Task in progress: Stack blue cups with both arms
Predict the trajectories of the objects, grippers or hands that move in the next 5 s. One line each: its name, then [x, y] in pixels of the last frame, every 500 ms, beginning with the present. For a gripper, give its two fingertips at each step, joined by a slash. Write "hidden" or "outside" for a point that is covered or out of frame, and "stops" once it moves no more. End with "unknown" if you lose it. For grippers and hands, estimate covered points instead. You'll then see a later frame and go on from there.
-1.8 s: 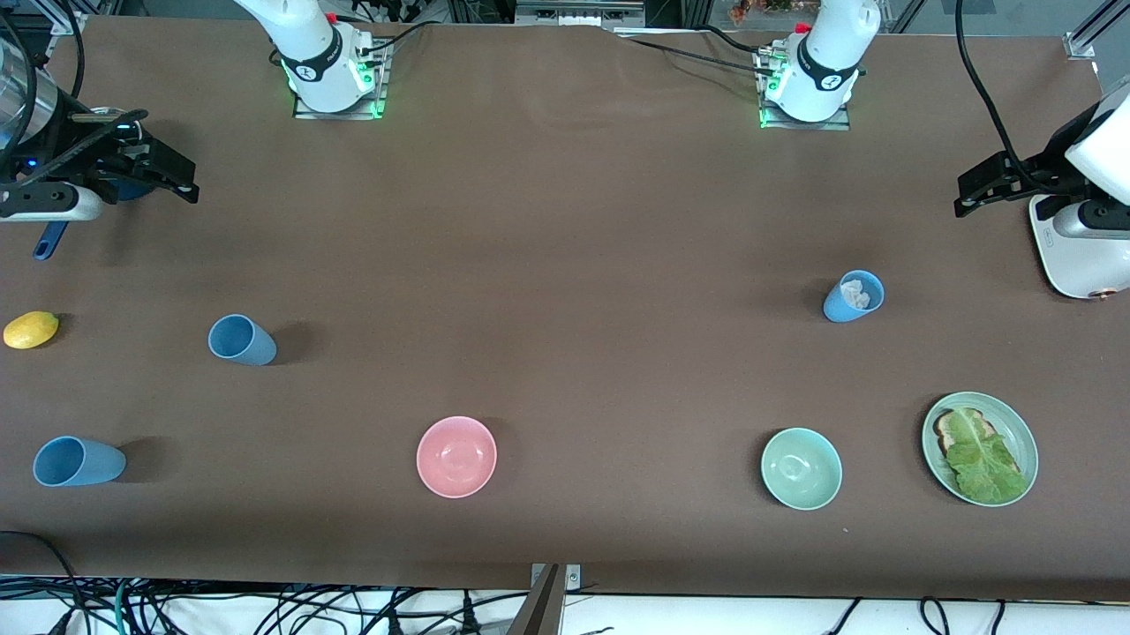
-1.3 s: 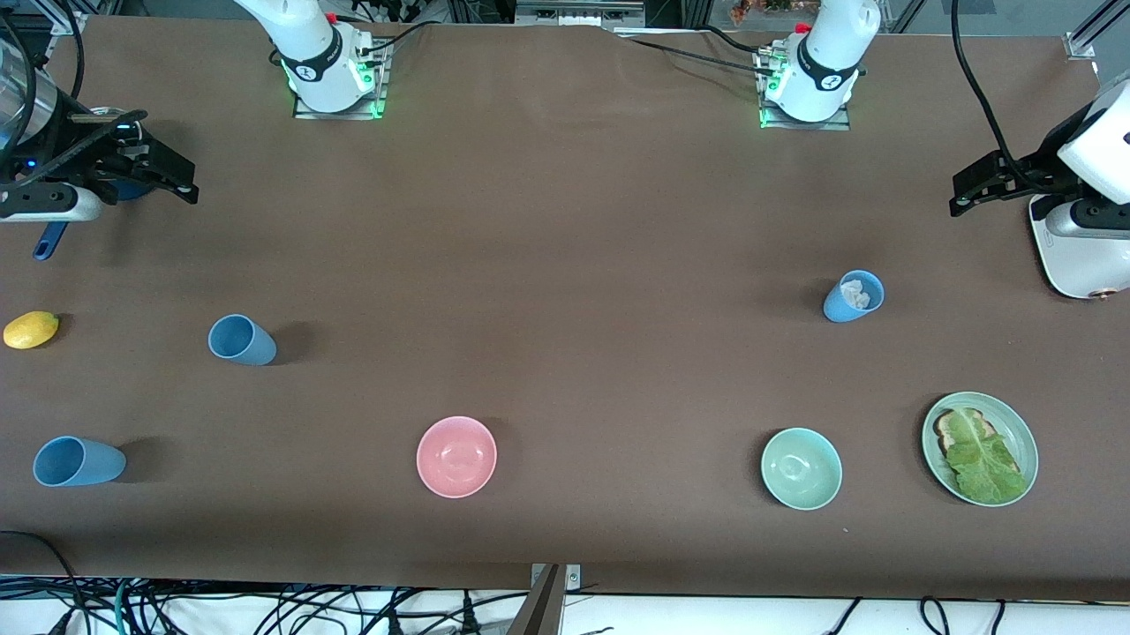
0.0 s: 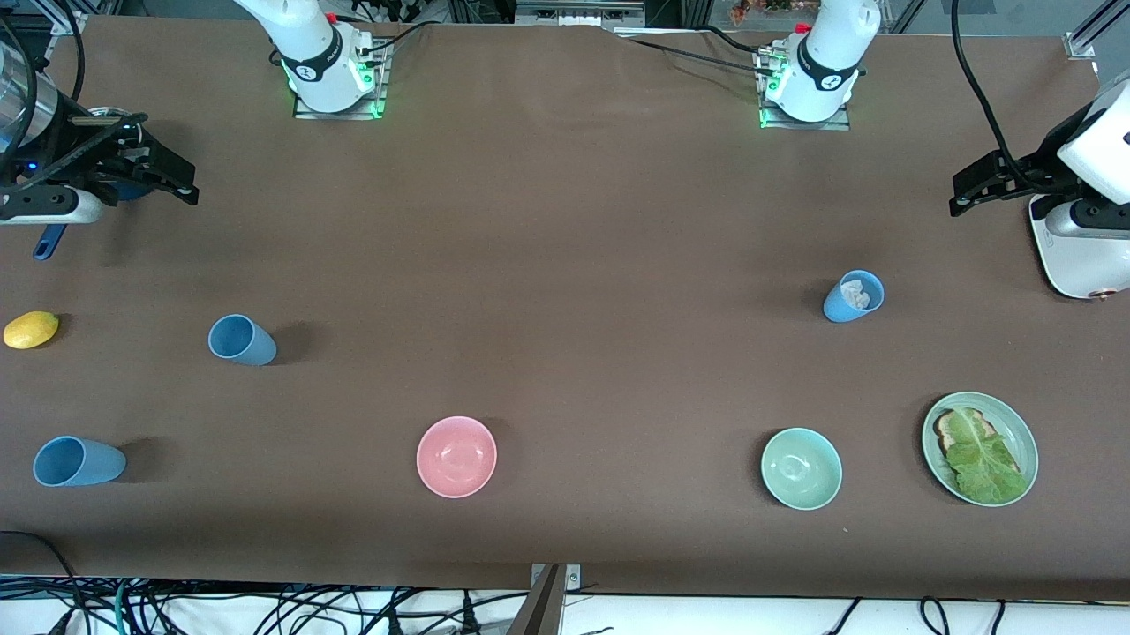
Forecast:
robot's left gripper: [954, 208]/[1030, 212] [955, 208]/[1031, 212] [974, 216]/[1049, 220] [982, 249]/[1055, 255] [941, 290]/[1004, 296] [918, 310]/[978, 316] [897, 320]/[953, 326] [877, 317]/[930, 323] [875, 305]/[928, 311] [868, 300]/[919, 305] [867, 299]/[917, 304]
robot's right gripper: [119, 200]/[193, 199] [119, 200]/[193, 199] [119, 200]/[193, 199] [111, 206]/[184, 207] [90, 210]/[163, 213] [96, 217]/[169, 220] [141, 244]/[200, 245] [170, 273]/[210, 271] [199, 316]/[234, 313] [211, 335]/[244, 332] [228, 349]/[259, 346]

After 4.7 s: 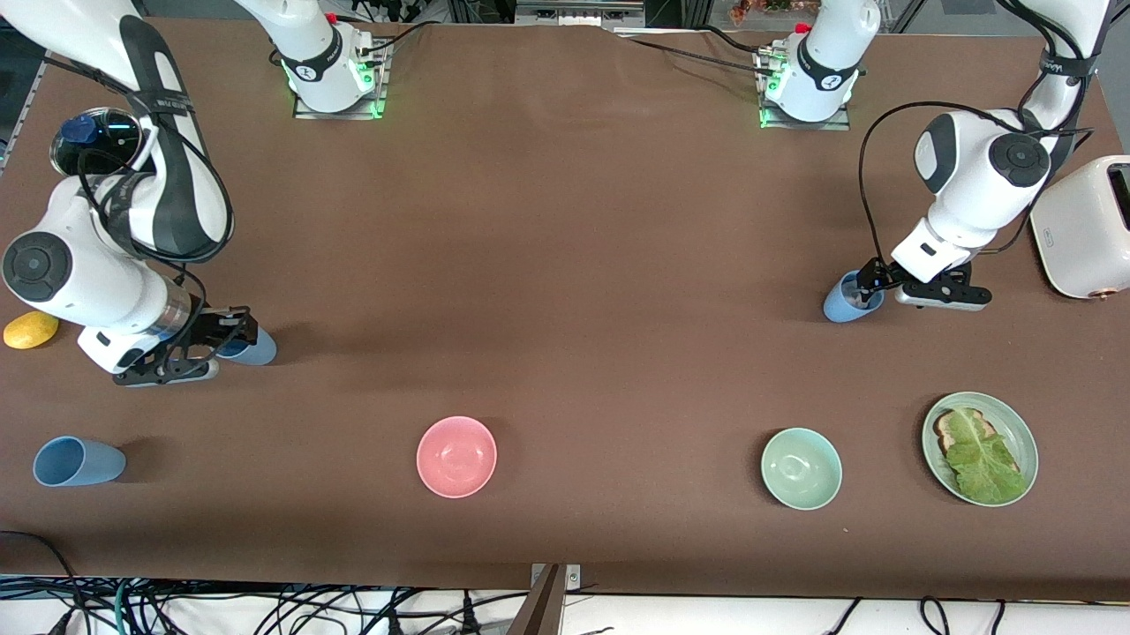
empty blue cup: [242, 340] [242, 340] [242, 340] [241, 341] [238, 344] [235, 344] [227, 339] [220, 333] [214, 323] [208, 309] [223, 296]
blue cup with white contents: [853, 296] [853, 296] [853, 297] [854, 302] [859, 309] [838, 305] [769, 293] [700, 280] [650, 278] [610, 281] [582, 288]
robot's left gripper: [866, 298]/[916, 304] [865, 302]/[915, 306] [861, 307]/[910, 311] [873, 311]/[892, 315] [882, 315]/[886, 315] [859, 314]/[863, 314] [788, 301]/[791, 301] [722, 280]/[725, 280] [653, 265]/[656, 264] [619, 272]/[621, 270] [597, 279]/[600, 277]
robot's right gripper: [217, 343]/[250, 340] [230, 345]/[261, 342] [229, 340]/[258, 337] [236, 339]/[257, 337] [246, 338]/[249, 338] [242, 339]/[245, 339] [231, 335]/[234, 335] [225, 326]/[228, 326] [215, 312]/[218, 312] [195, 294]/[198, 294] [229, 284]/[232, 284]

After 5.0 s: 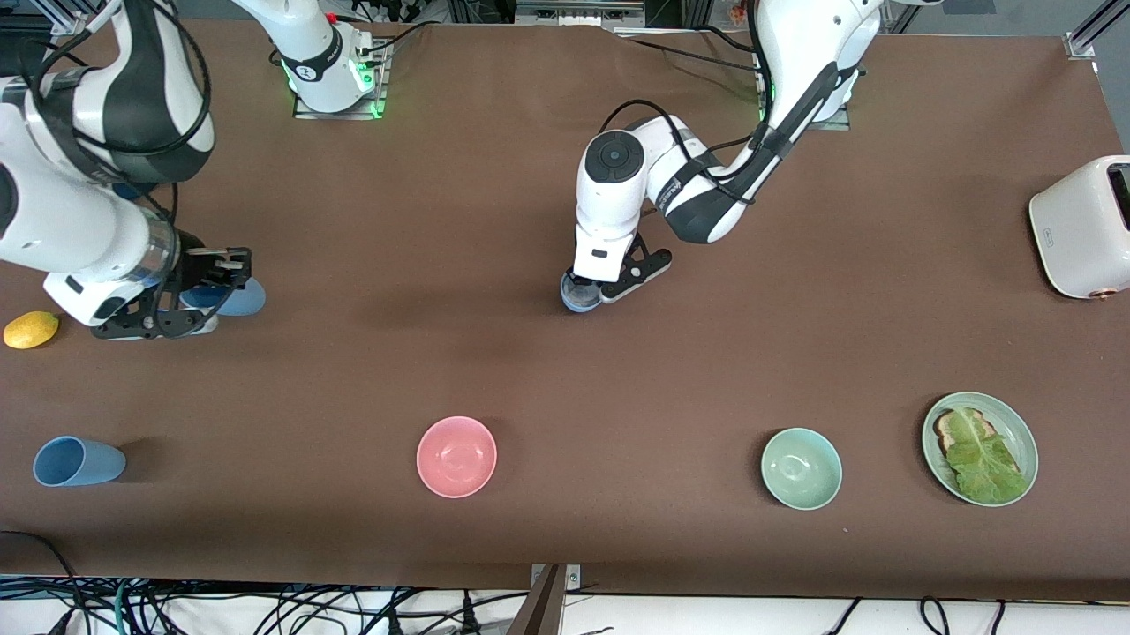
empty blue cup: [228, 295] [263, 287] [284, 281] [296, 276] [324, 267] [363, 261] [402, 254] [471, 252] hidden [571, 262] [578, 271]
robot's left gripper: [597, 280]/[600, 278] [600, 293]/[603, 291] [597, 294]/[601, 292] [584, 303]/[615, 286] [579, 303]/[621, 281] [594, 283]/[643, 264] [653, 279]/[710, 266] [710, 291]/[771, 287] [782, 299]/[847, 304] [843, 303]/[911, 315] [903, 307]/[974, 324]
robot's right gripper: [233, 284]/[236, 284] [272, 278]/[275, 278] [297, 267]/[300, 268] [299, 266]/[302, 266] [328, 258]/[331, 259] [350, 251]/[353, 251] [400, 243]/[402, 243] [489, 248]/[492, 249] [553, 254]/[555, 255] [589, 266]/[591, 267] [597, 270]/[600, 271]

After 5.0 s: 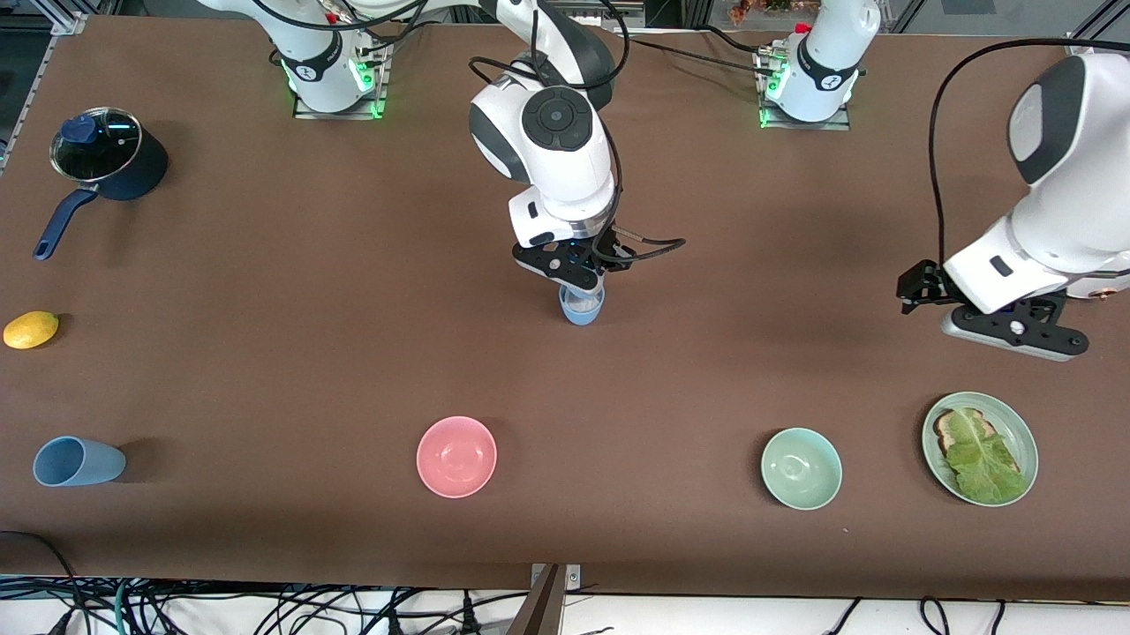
robot's left gripper: [907, 307]/[978, 324] [945, 308]/[1015, 327] [965, 288]/[1040, 308] [957, 260]/[1032, 267] [957, 255]/[1037, 261] [956, 256]/[1036, 261] [955, 257]/[1034, 262] [955, 261]/[1033, 261] [942, 257]/[1010, 256] [942, 256]/[1010, 256] [933, 255]/[1001, 257]
robot's right gripper: [597, 270]/[599, 271] [593, 276]/[595, 277] [597, 274]/[599, 275] [595, 275]/[597, 276] [589, 273]/[605, 280] [560, 275]/[600, 292] [443, 261]/[501, 277] [288, 248]/[353, 247] [167, 222]/[235, 216] [149, 211]/[219, 206] [144, 209]/[215, 204]

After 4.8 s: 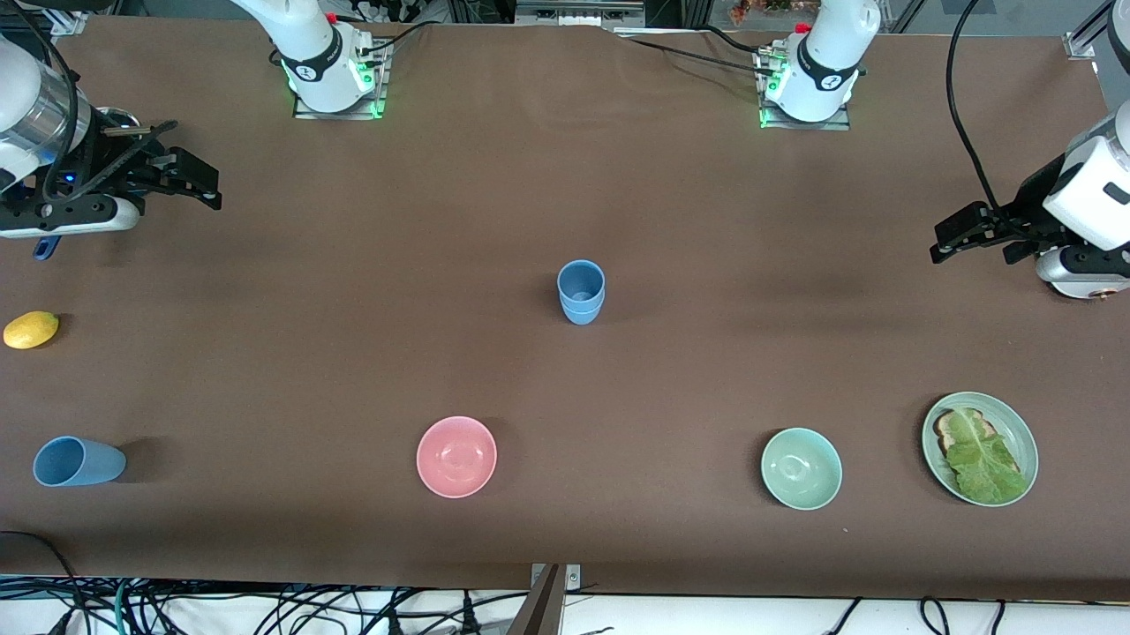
robot's left gripper: [936, 256]/[1003, 256] [935, 256]/[1004, 257] [945, 256]/[1015, 257] [982, 253]/[1055, 252] [981, 255]/[1054, 252] [980, 260]/[1041, 257] [1002, 262]/[1008, 262] [997, 262]/[1010, 262] [974, 263]/[1037, 261] [966, 261]/[1038, 259] [964, 254]/[1035, 252]

